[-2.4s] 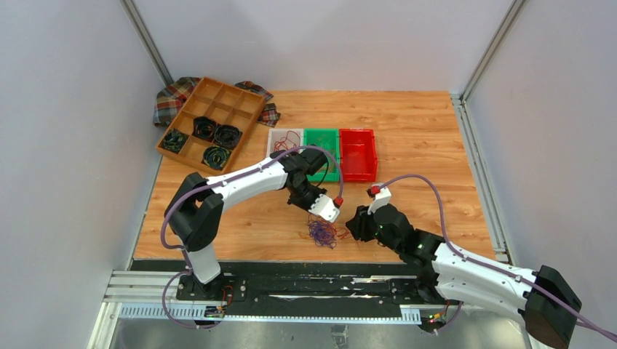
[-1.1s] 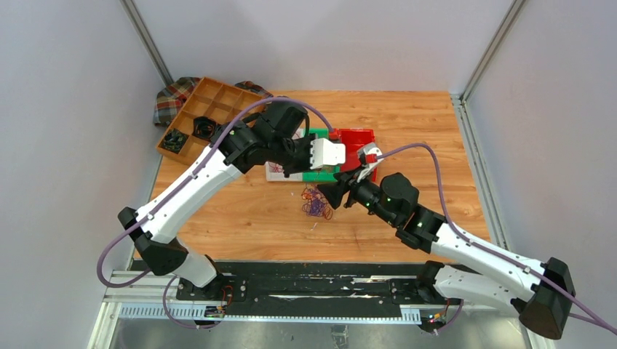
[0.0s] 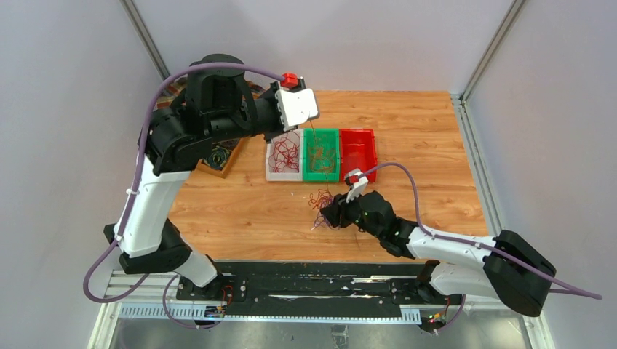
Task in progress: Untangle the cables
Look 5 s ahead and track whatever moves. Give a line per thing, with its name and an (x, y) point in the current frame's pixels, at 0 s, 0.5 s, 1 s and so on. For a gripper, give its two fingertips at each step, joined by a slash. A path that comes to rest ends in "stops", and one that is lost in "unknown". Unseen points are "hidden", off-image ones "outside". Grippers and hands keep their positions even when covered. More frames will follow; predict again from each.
orange cable: (317, 174) (313, 170) (309, 167) (305, 164) (304, 164) (287, 149) (267, 128) (257, 105) (263, 110) stops
red cable: (321, 206) (318, 209) (314, 211) (311, 213) (310, 212) (314, 216) (318, 220) stops
robot's left gripper: (308, 113)/(308, 113) (290, 53)/(290, 53) (291, 83)/(291, 83) (292, 98)/(292, 98) (289, 101)/(289, 101) (259, 54)/(259, 54) outside outside outside stops
robot's right gripper: (321, 209)/(329, 205) (328, 219)/(336, 215) (330, 204)/(345, 196) (318, 198)/(330, 189) (319, 190)/(320, 190) (333, 207)/(333, 206) (347, 221)/(348, 221) (357, 221)/(359, 221) (317, 185)/(334, 175) (288, 199)/(302, 186) (295, 193)/(296, 193)

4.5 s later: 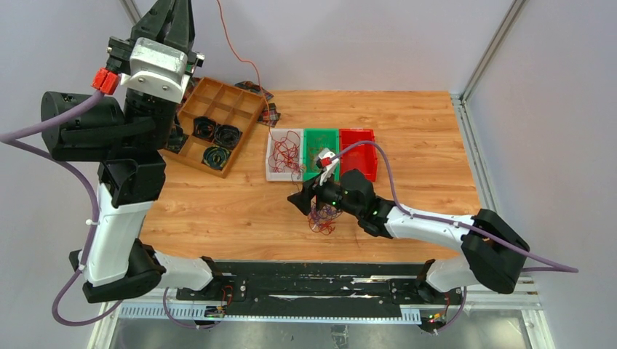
orange cable: (265, 108) (260, 111) (269, 106) (279, 99) (279, 95) (250, 95) (272, 116) (291, 125) (310, 119) (332, 111) (329, 105)
robot's left gripper: outside outside outside outside outside outside (270, 42)/(270, 42) (269, 66)/(269, 66) (309, 47)/(309, 47) (321, 17)/(321, 17) (312, 20)/(312, 20)
robot's right gripper: (288, 198)/(301, 185) (299, 197)/(299, 196) (327, 220)/(327, 219) (337, 227)/(337, 227) (343, 228)/(344, 228) (337, 229)/(341, 228) (313, 200)/(329, 189) (302, 206)/(317, 194) (301, 165)/(314, 159) (329, 137)/(341, 135) (331, 145)/(345, 143)

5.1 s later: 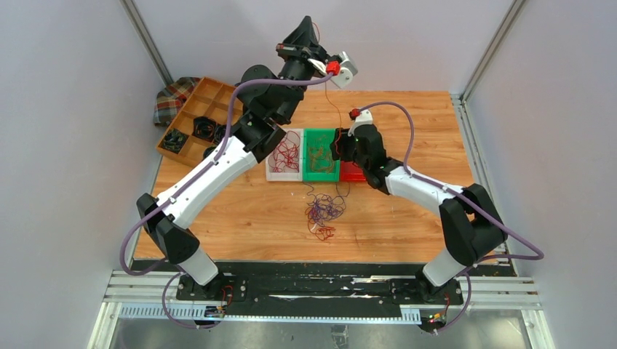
orange cable: (329, 104) (321, 111) (310, 119) (322, 140) (322, 153) (322, 157) stops
robot's left gripper: (311, 19)/(311, 19) (301, 23)/(301, 23) (293, 32)/(293, 32) (332, 73)/(332, 73) (314, 111)/(314, 111) (319, 121)/(319, 121) (322, 149)/(322, 150) (321, 127)/(322, 149) (310, 150)/(314, 175) (315, 186)/(319, 203) (319, 193)/(319, 193)
robot's right gripper: (331, 145)/(345, 143) (333, 139)/(352, 139) (347, 137)/(366, 138) (358, 146)/(377, 150) (367, 148)/(381, 150) (364, 157)/(375, 159) (368, 161)/(378, 163) (368, 162)/(383, 165) (365, 171)/(380, 173) (358, 187)/(370, 186) (356, 188)/(369, 187)

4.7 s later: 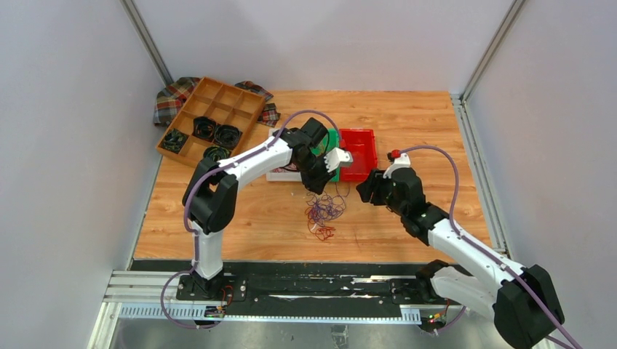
dark purple cable: (327, 202) (321, 200) (315, 194) (311, 179) (306, 148) (301, 125) (296, 129) (300, 125) (328, 121) (347, 119) (355, 122)
purple cable: (323, 210) (319, 210) (316, 208) (315, 204) (307, 201) (302, 201) stops
red cable: (321, 226) (321, 226) (321, 224) (320, 217) (316, 212) stops
robot's left gripper: (321, 191)/(322, 194) (316, 183)/(316, 183) (309, 167)/(309, 167) (302, 148)/(302, 148) (291, 118)/(291, 118) (274, 80)/(274, 80) (296, 112)/(296, 112) (302, 107)/(302, 107) (326, 97)/(326, 97) (353, 102)/(353, 102) (357, 95)/(357, 95)
robot's right gripper: (358, 187)/(370, 187) (346, 192)/(360, 187) (321, 188)/(335, 175) (303, 178)/(317, 166) (305, 191)/(315, 184) (314, 210)/(326, 203) (327, 181)/(346, 170) (351, 169)/(372, 162) (372, 165)/(394, 165) (383, 160)/(405, 162) (387, 160)/(409, 163)

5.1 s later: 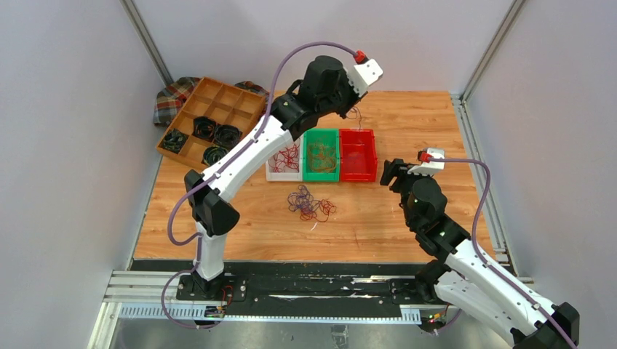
dark purple cable: (356, 123) (357, 149) (358, 159) stops
robot's left gripper: (358, 97)/(358, 97) (365, 122)/(365, 122) (363, 142)/(363, 142) (356, 150)/(358, 152) (341, 138)/(356, 158) (294, 178)/(300, 198) (286, 189)/(296, 198) (286, 195)/(293, 200) (294, 190)/(294, 190) (292, 174)/(292, 174) (293, 179)/(293, 179)
robot's right gripper: (387, 160)/(409, 163) (392, 161)/(413, 164) (395, 163)/(416, 167) (396, 165)/(416, 169) (395, 167)/(415, 171) (382, 172)/(398, 174) (376, 175)/(389, 176) (377, 175)/(387, 176) (377, 175)/(384, 175) (327, 182)/(344, 172) (299, 180)/(316, 167)

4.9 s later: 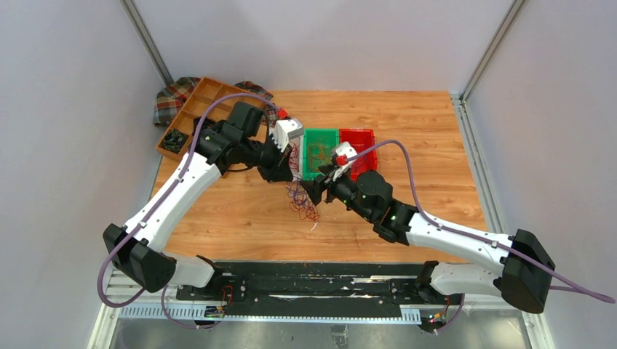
purple cable: (298, 194) (302, 192) (301, 188) (297, 182) (299, 170) (264, 130) (260, 121) (277, 135) (271, 136) (284, 147) (283, 146)
red cable: (306, 207) (308, 203) (304, 200) (299, 205) (302, 213) (260, 180) (269, 183) (294, 201) (275, 192) (306, 216) (290, 220)
robot's left gripper: (293, 179)/(293, 179) (295, 180)/(295, 180) (299, 180)/(299, 180) (300, 160)/(300, 160) (288, 115)/(288, 115) (239, 53)/(239, 53) (243, 51)/(243, 51) (256, 62)/(256, 62) (262, 65)/(262, 65) (266, 70)/(266, 70) (270, 75)/(270, 75)
robot's right gripper: (300, 181)/(317, 167) (294, 173)/(312, 160) (293, 168)/(310, 157) (299, 186)/(314, 178) (301, 187)/(314, 181) (313, 203)/(325, 198) (285, 169)/(304, 154) (268, 167)/(280, 154) (267, 174)/(272, 168) (264, 177)/(275, 162) (260, 182)/(260, 181)

